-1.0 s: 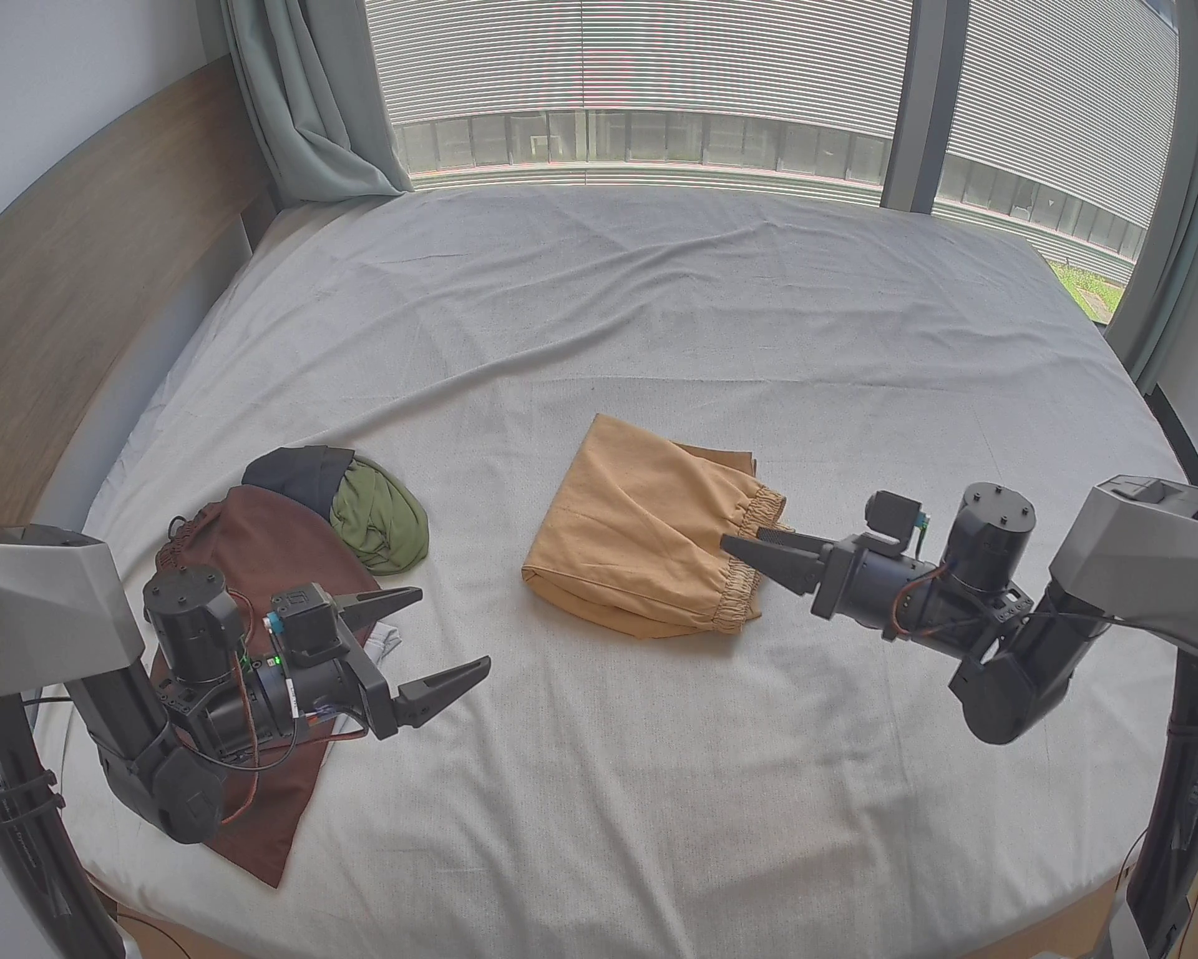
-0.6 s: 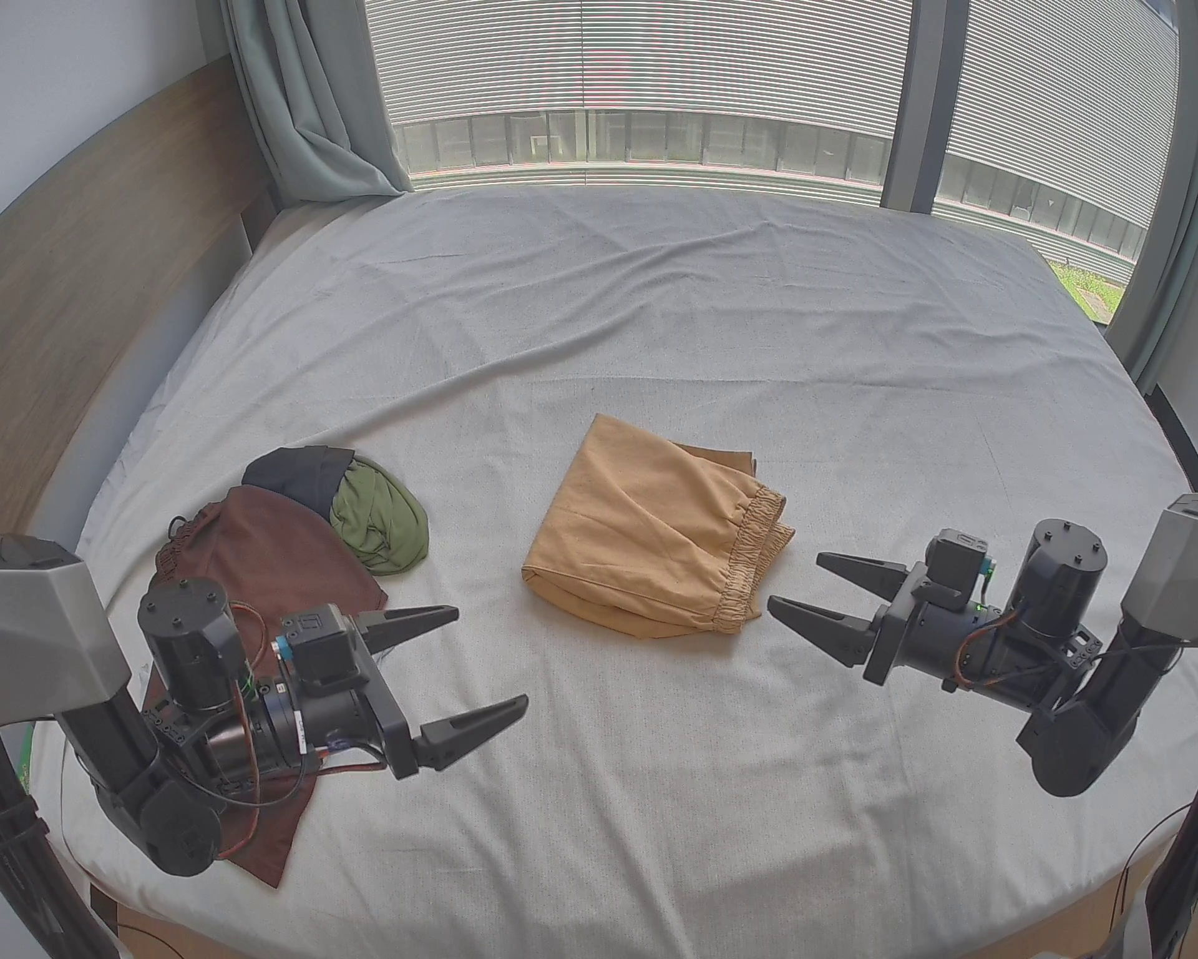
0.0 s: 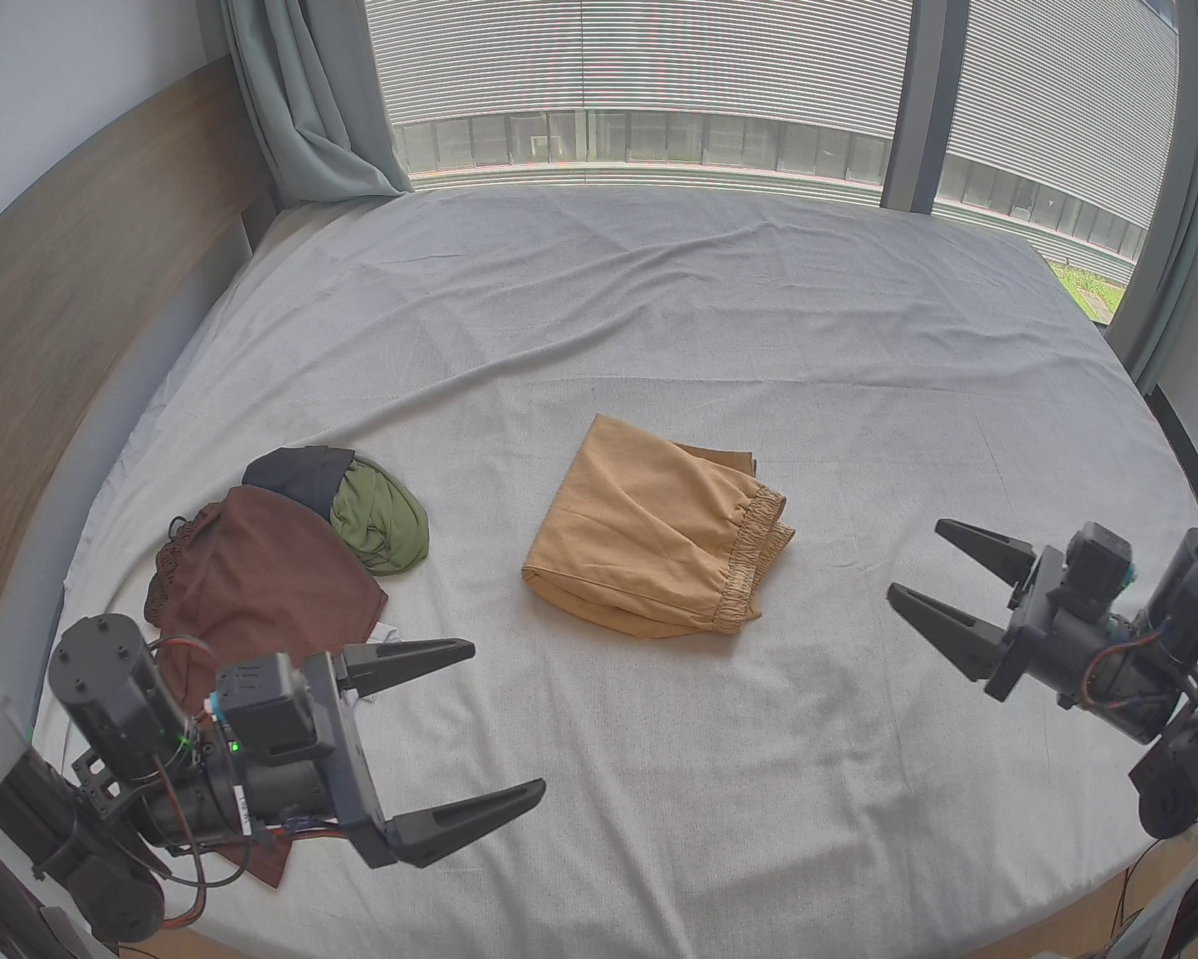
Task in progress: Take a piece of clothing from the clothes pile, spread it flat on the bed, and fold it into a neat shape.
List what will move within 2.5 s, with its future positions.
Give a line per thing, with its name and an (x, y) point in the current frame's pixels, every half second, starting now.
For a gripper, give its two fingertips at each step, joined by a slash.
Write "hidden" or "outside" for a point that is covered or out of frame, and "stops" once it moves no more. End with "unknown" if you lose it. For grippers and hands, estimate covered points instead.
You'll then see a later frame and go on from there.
robot's left gripper: (470, 654)/(537, 787) (375, 670)/(440, 844) (289, 768)/outside (173, 792)/outside (104, 819)/outside (69, 799)/(155, 866)
robot's right gripper: (894, 588)/(942, 524) (1037, 618)/(1076, 535) (1119, 693)/(1159, 592) (1138, 817)/(1186, 711) (1125, 813)/(1188, 747) (1130, 802)/(1194, 753)

